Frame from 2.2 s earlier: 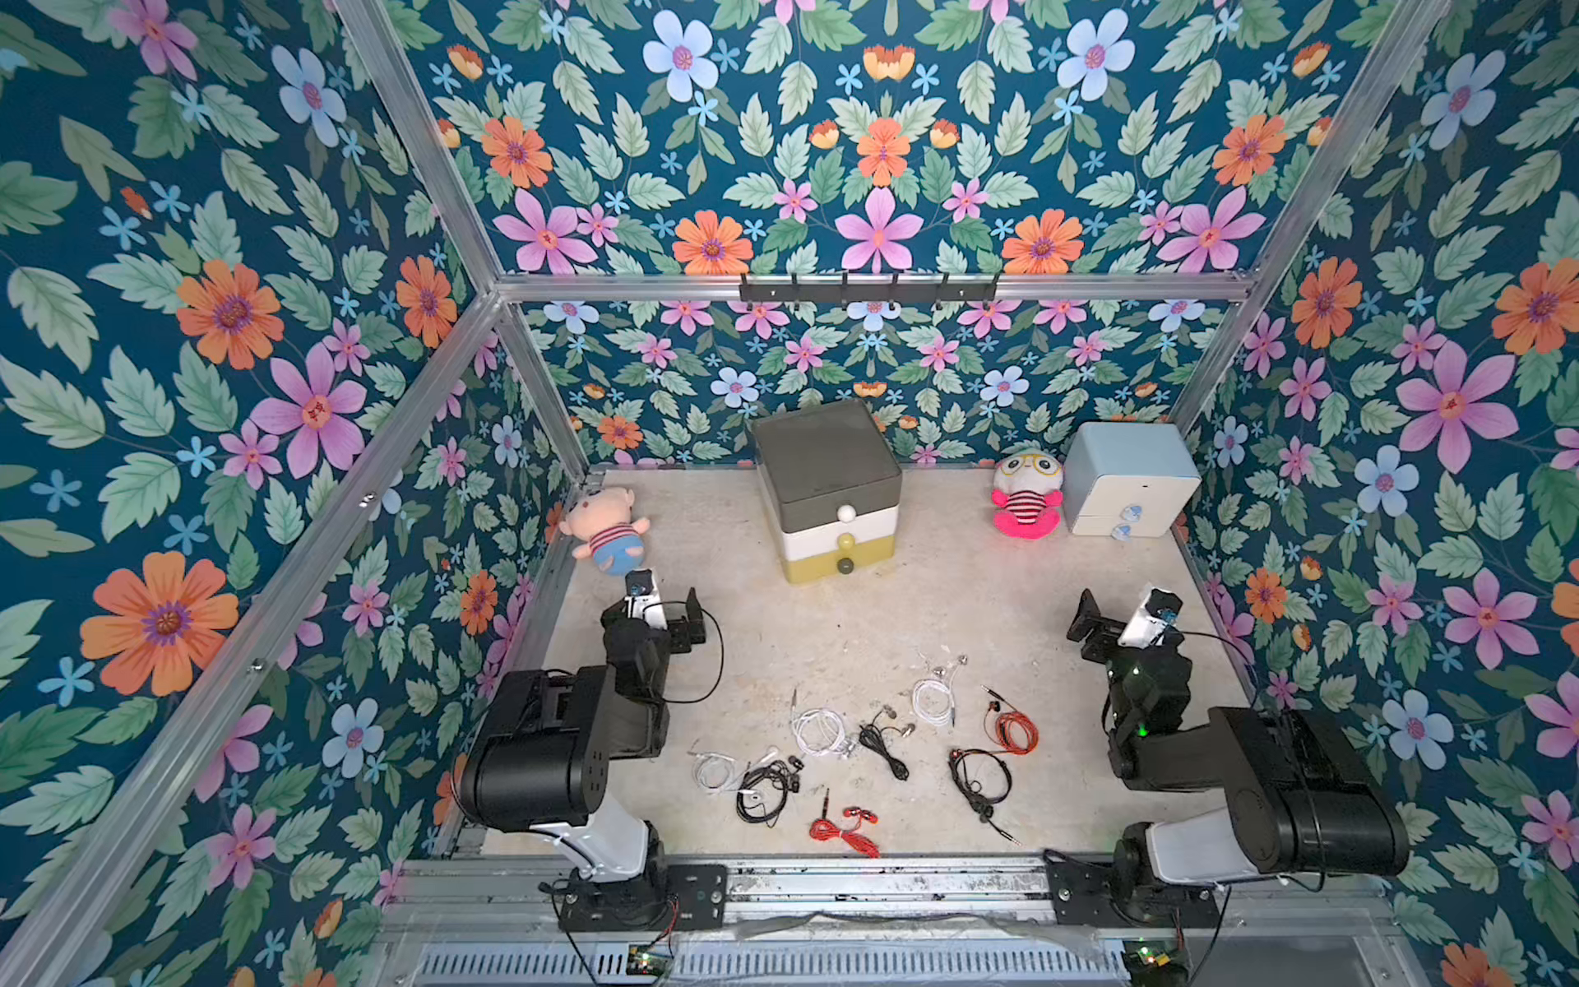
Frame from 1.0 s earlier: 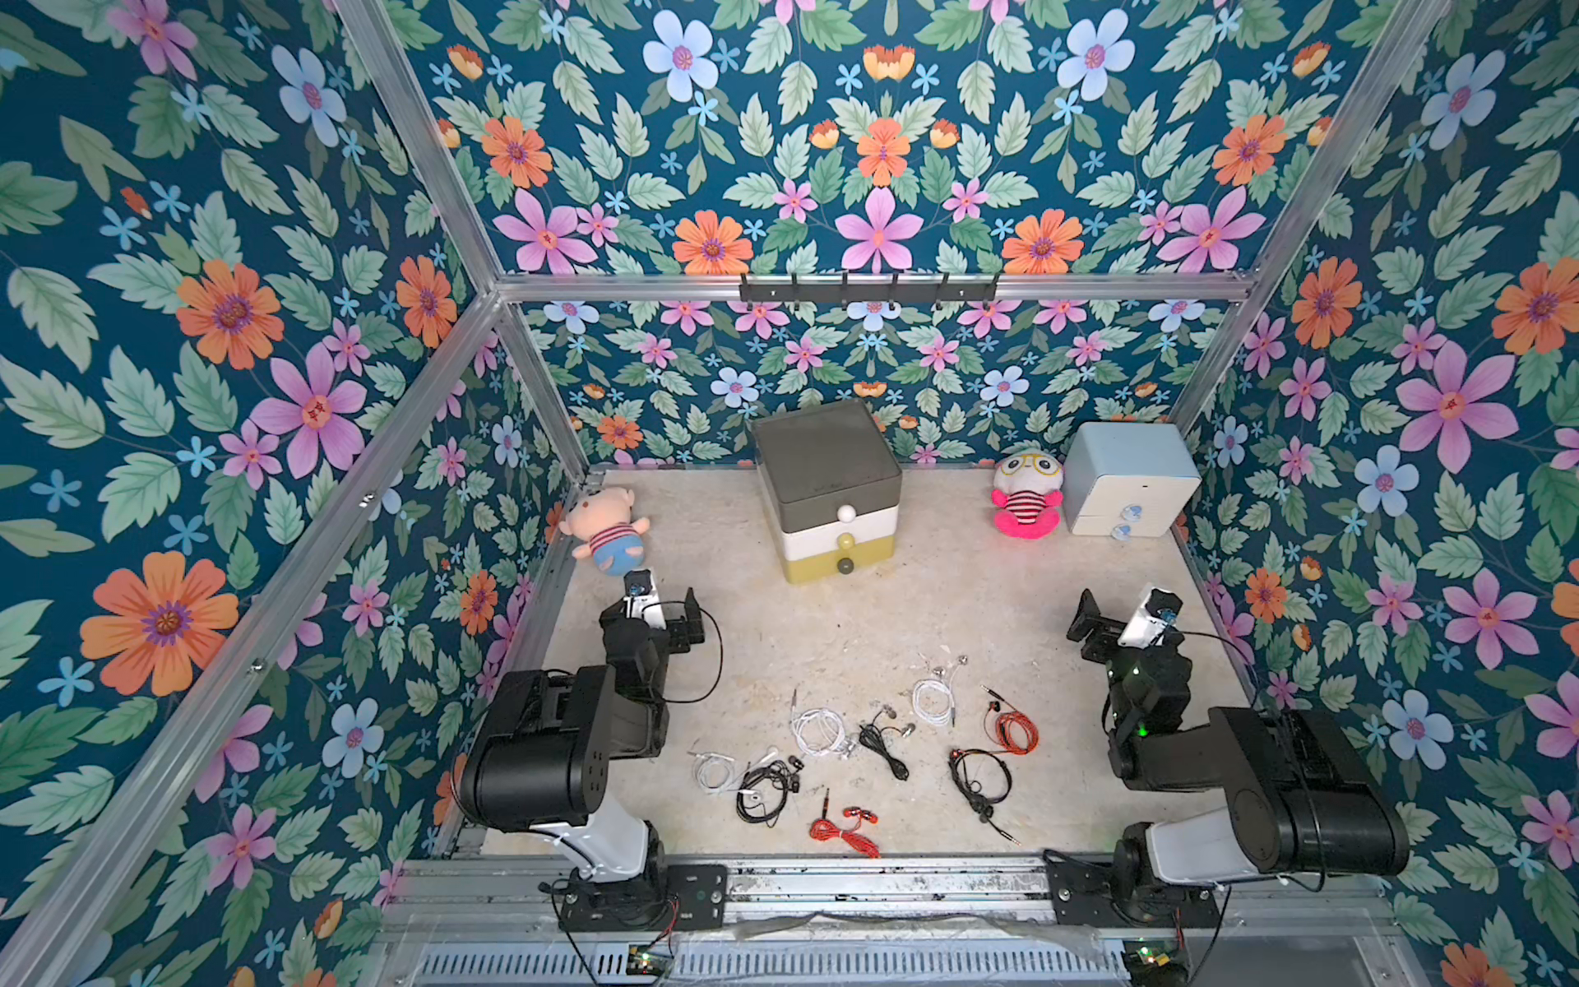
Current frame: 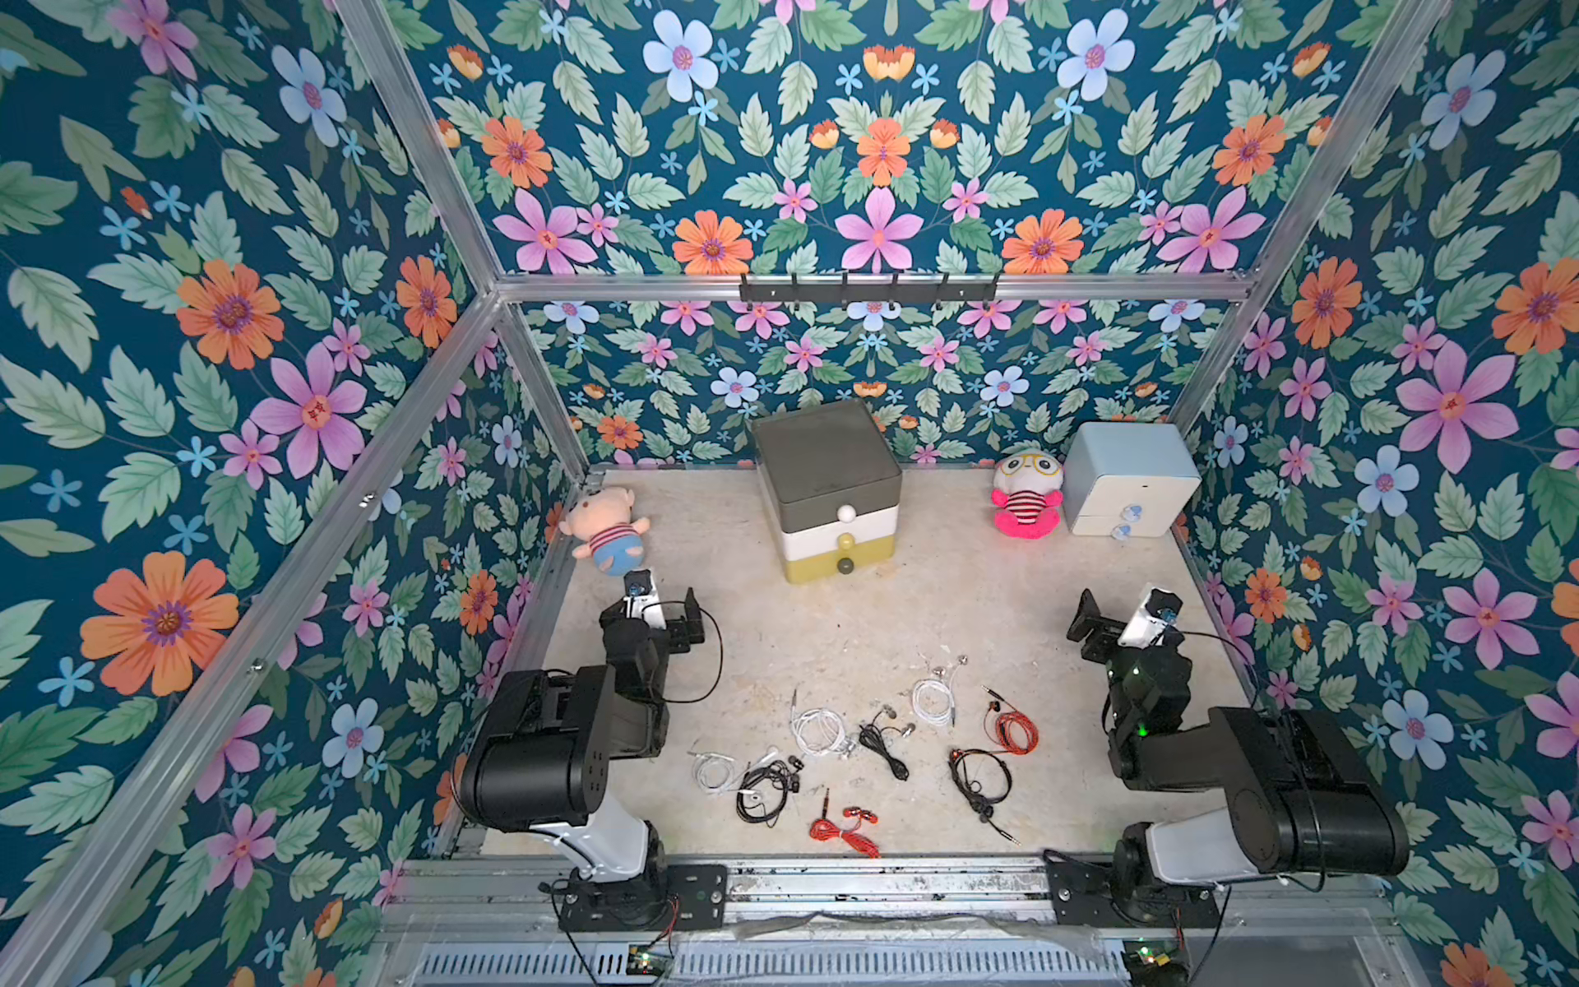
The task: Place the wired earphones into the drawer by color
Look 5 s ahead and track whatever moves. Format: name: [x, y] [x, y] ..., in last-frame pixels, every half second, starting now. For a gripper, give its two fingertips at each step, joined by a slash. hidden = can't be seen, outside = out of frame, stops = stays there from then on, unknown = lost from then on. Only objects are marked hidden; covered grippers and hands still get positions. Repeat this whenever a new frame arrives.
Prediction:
olive-gray drawer with white knob: [834, 489] [834, 489] [834, 489] [834, 489] [834, 489] [834, 489] [834, 489] [834, 489] [836, 493] [844, 508] [853, 525]
left gripper: [676, 607]/[693, 587] [669, 602]/[686, 582] [682, 603]/[710, 588] [695, 604]/[734, 593] [708, 602]/[755, 595] [703, 601]/[753, 593] [700, 599]/[752, 592] stops
right gripper: [1086, 587]/[1105, 614] [1095, 582]/[1115, 609] [1041, 576]/[1070, 594] [986, 570]/[1025, 578] [928, 560]/[972, 560] [883, 539]/[920, 535] [850, 521]/[877, 517] [840, 513]/[858, 511] [841, 517]/[856, 514] [849, 533]/[865, 531] [860, 556]/[876, 555]

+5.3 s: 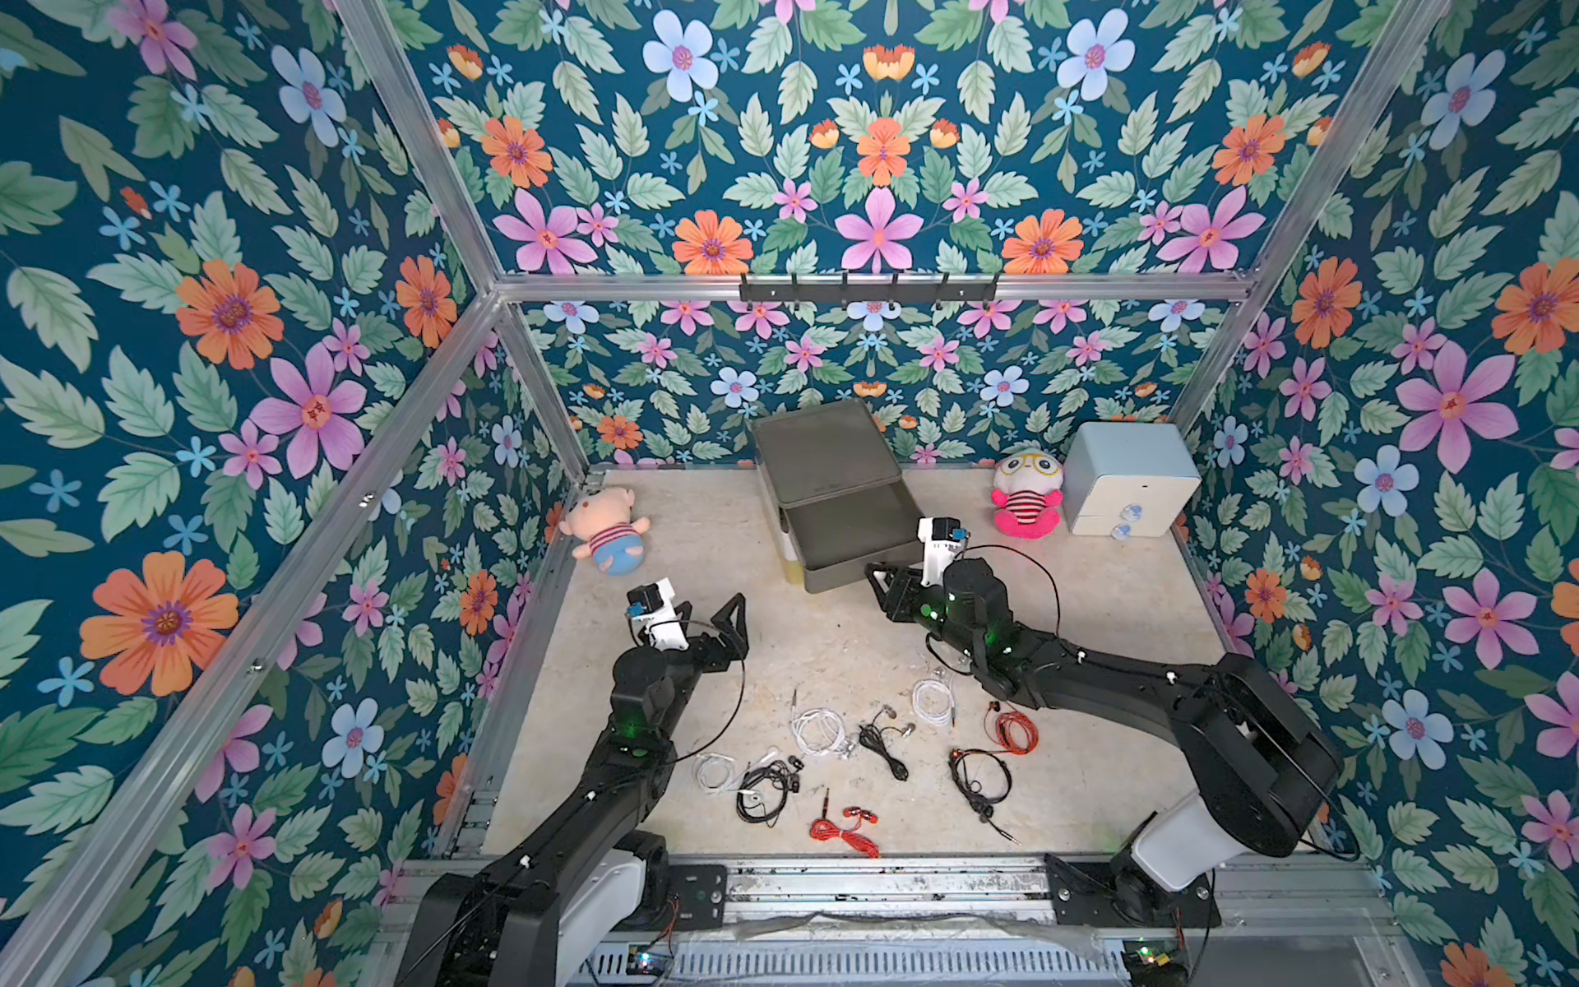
white coiled earphones: [935, 698] [935, 698] [935, 698] [935, 698] [935, 698] [935, 698] [938, 693] [950, 661] [980, 615] [977, 575] [920, 526]
left gripper: [688, 602]/[740, 592] [688, 596]/[739, 583] [718, 620]/[752, 610] [740, 633]/[764, 623] stops
right gripper: [866, 570]/[883, 570] [882, 582]/[907, 581] [932, 633]/[955, 629] [953, 672]/[973, 664] [941, 692]/[958, 675] [942, 703]/[955, 685] [947, 701]/[952, 693] [963, 666]/[970, 661] [992, 618]/[1000, 613] [989, 575]/[997, 570] [935, 526]/[943, 521]

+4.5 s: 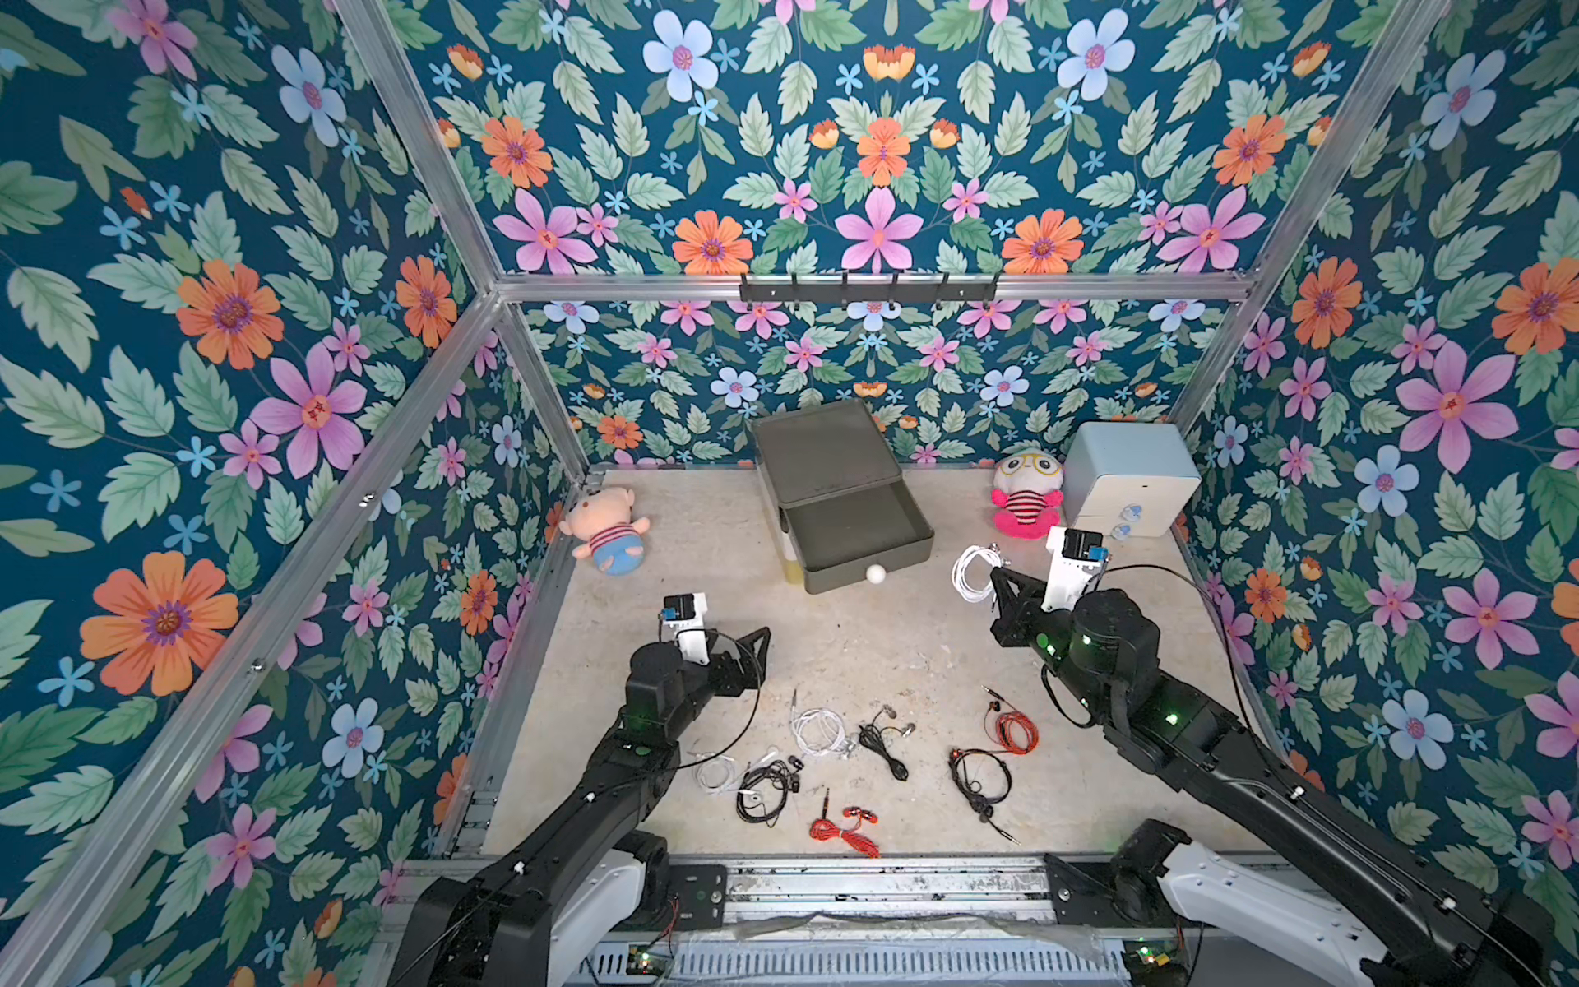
white coiled earphones: [977, 575] [920, 526] [864, 508] [846, 521] [851, 543] stops
left gripper: [745, 637]/[770, 627] [747, 637]/[772, 627] [750, 637]/[775, 627] [750, 637]/[775, 627] [750, 639]/[775, 629] [765, 637]/[789, 627] [772, 676]/[794, 671] [782, 698]/[806, 691] [792, 720]/[817, 712] [801, 738]/[826, 729] [811, 738]/[822, 733]
right gripper: [989, 575]/[997, 570] [935, 526]/[943, 521] [876, 506]/[883, 501] [856, 521]/[866, 513] [876, 521]/[901, 516] [967, 582]/[1004, 580] [1009, 637]/[1054, 634] stops

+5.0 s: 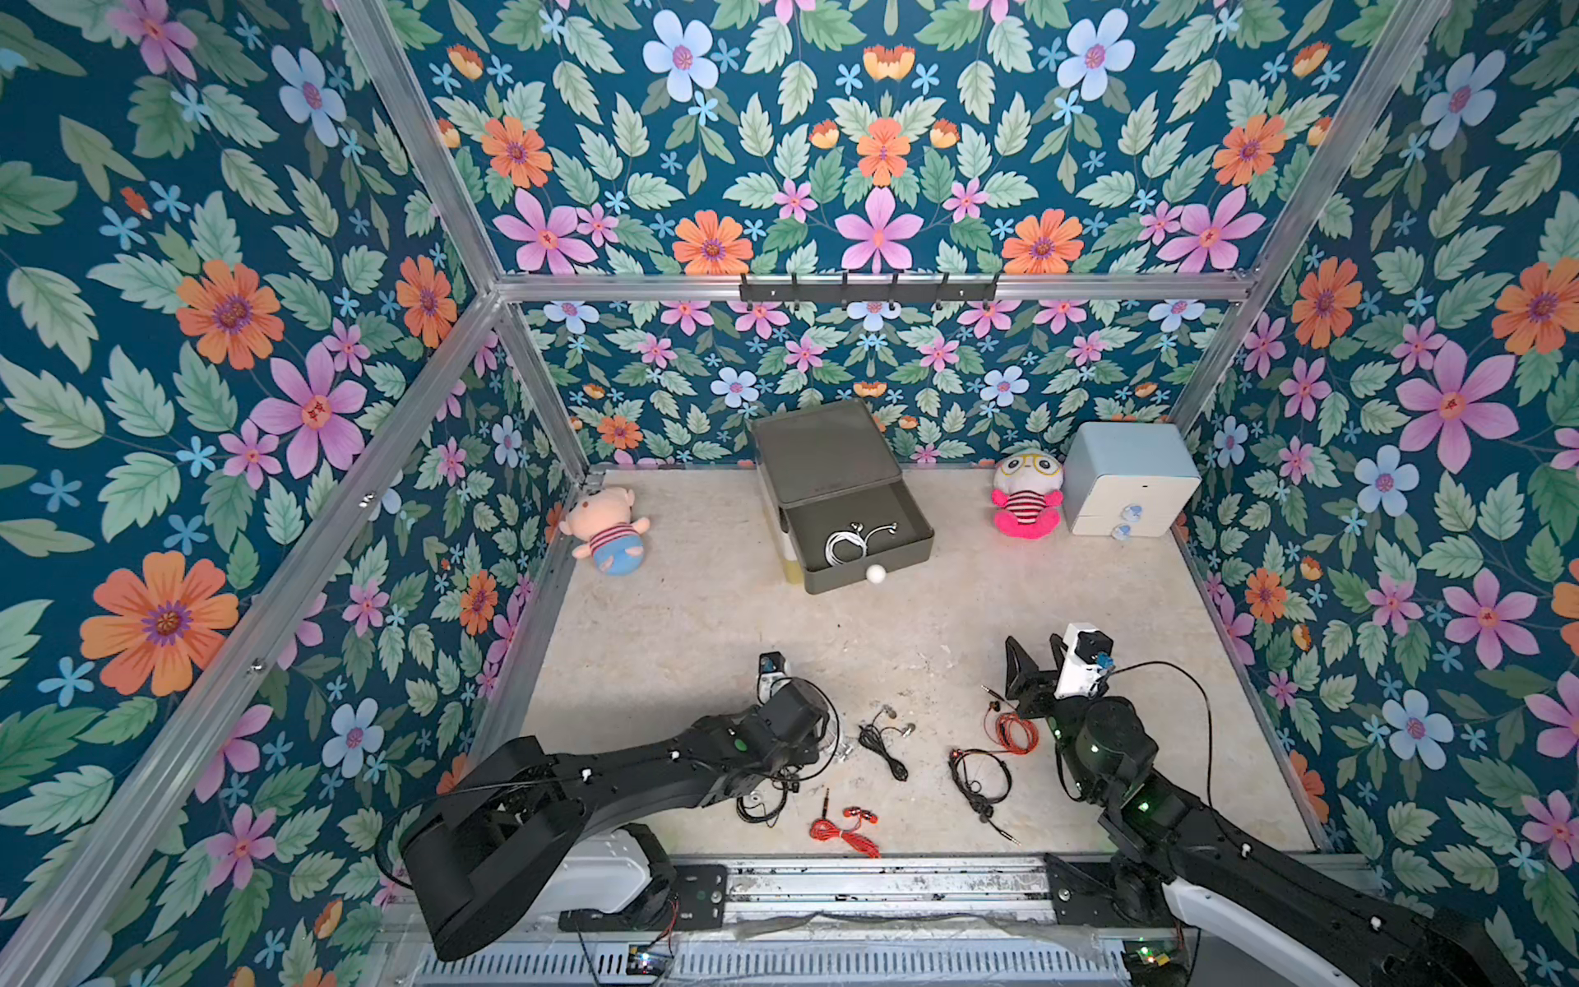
white coiled earphones: [822, 733] [817, 728] [828, 668] [840, 607] [841, 540] [839, 513] [851, 518] [839, 533] stops
left gripper: [812, 738]/[822, 733] [804, 730]/[814, 725] [814, 674]/[824, 672] [823, 618]/[833, 618] [822, 553]/[832, 553] [826, 521]/[836, 521] [836, 523]/[846, 523] [809, 530]/[836, 535] [760, 589]/[789, 598] [719, 657]/[749, 669] [702, 707]/[734, 719]
right gripper: [1009, 637]/[1054, 634] [1009, 637]/[1054, 634] [1009, 637]/[1054, 634] [1009, 637]/[1054, 634] [1009, 637]/[1054, 634] [1009, 637]/[1054, 634] [1009, 637]/[1054, 634] [1000, 640]/[1045, 635] [982, 645]/[1026, 637] stops

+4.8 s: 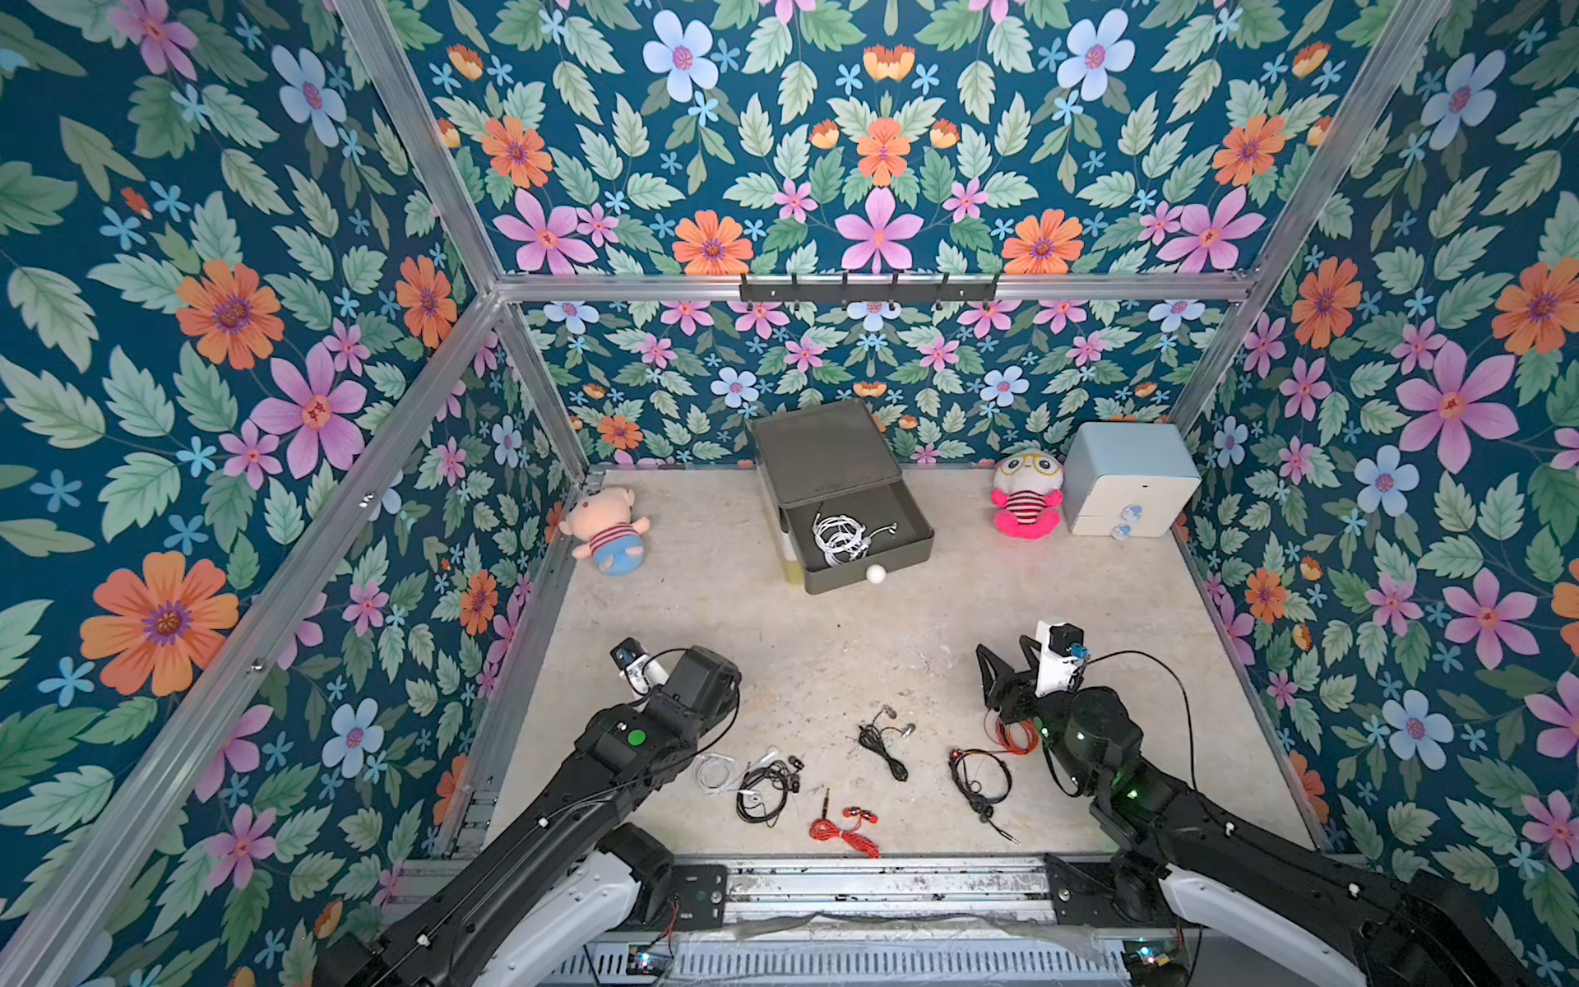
white coiled earphones: [723, 770] [723, 770] [723, 770] [723, 770] [723, 770] [723, 770] [725, 768] [725, 758] [719, 740] [727, 700] [754, 637]
left gripper: [703, 691]/[735, 703] [700, 726]/[732, 737] [698, 751]/[730, 759] [698, 764]/[730, 769] [700, 767]/[730, 771] [709, 770]/[730, 772] [718, 771]/[731, 771] [717, 764]/[727, 765] [707, 749]/[716, 752] [712, 710]/[722, 714] [737, 646]/[747, 651]

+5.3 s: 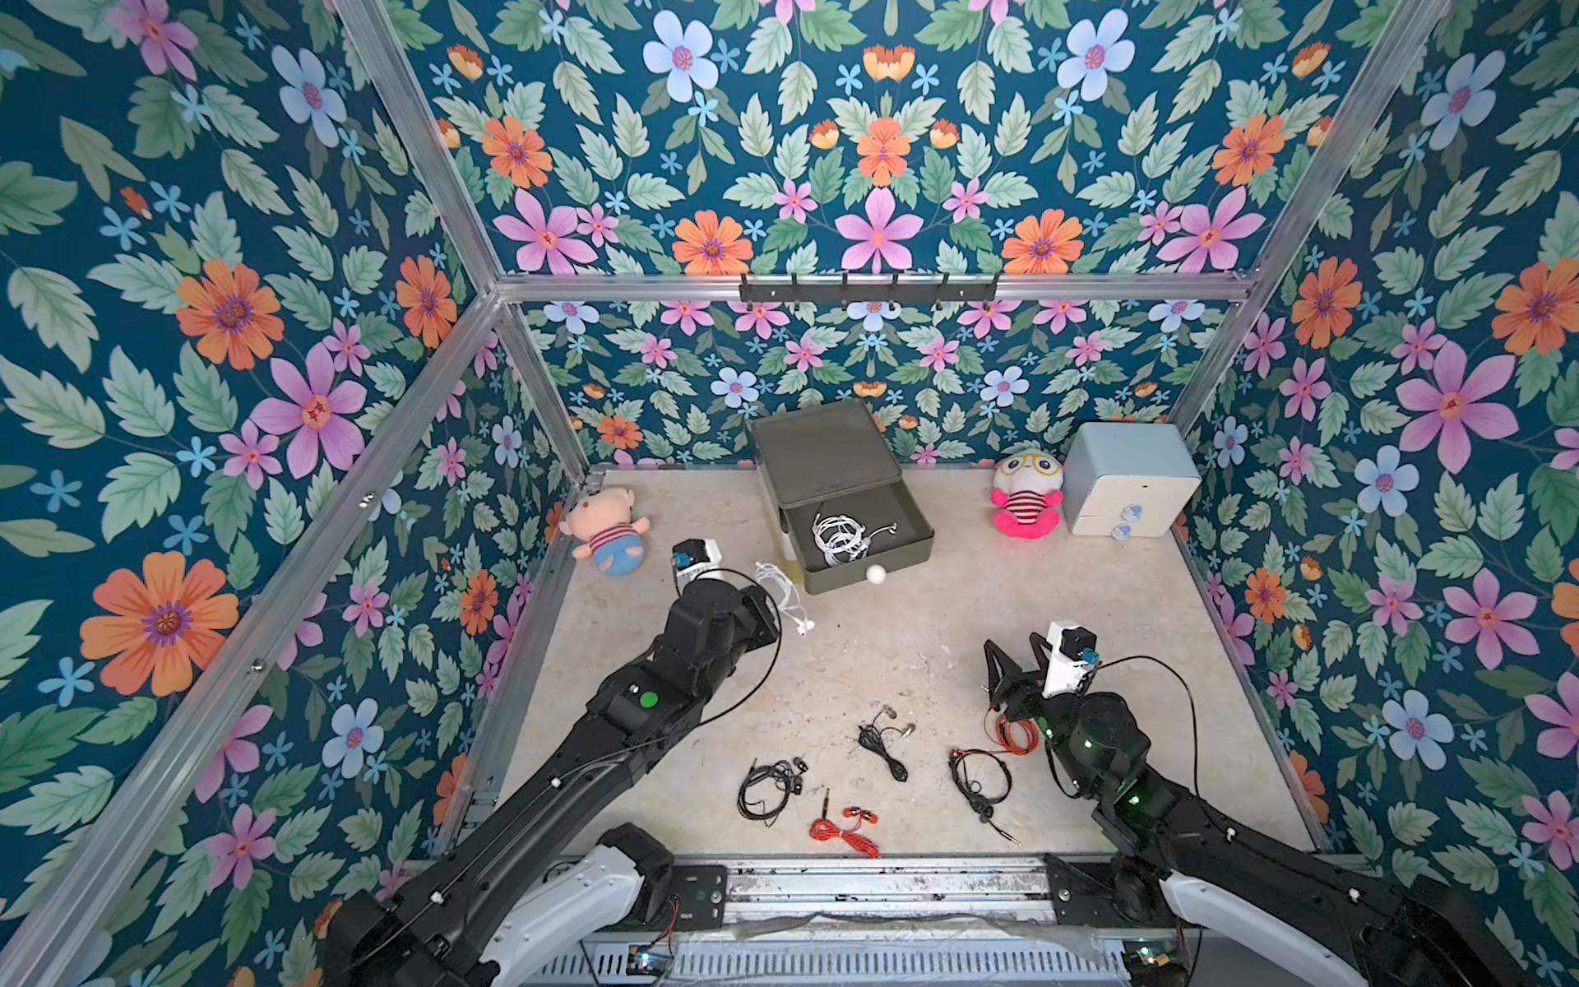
white coiled earphones: [780, 592] [819, 509] [844, 488] [867, 499] [878, 523] [877, 523] [876, 523] [876, 523] [876, 523] [871, 515] [866, 506]
left gripper: [762, 600]/[772, 605] [802, 519]/[811, 524] [829, 494]/[839, 499] [846, 496]/[861, 500] [825, 511]/[863, 510] [778, 575]/[820, 568] [744, 616]/[789, 606] [733, 615]/[780, 605] stops
right gripper: [987, 642]/[1031, 634] [991, 642]/[1036, 634] [992, 642]/[1036, 634] [992, 642]/[1036, 634] [983, 639]/[1026, 631] [936, 624]/[973, 614] [898, 606]/[927, 596] [877, 582]/[896, 579] [867, 573]/[885, 571] [860, 563]/[878, 561] [854, 553]/[871, 550]

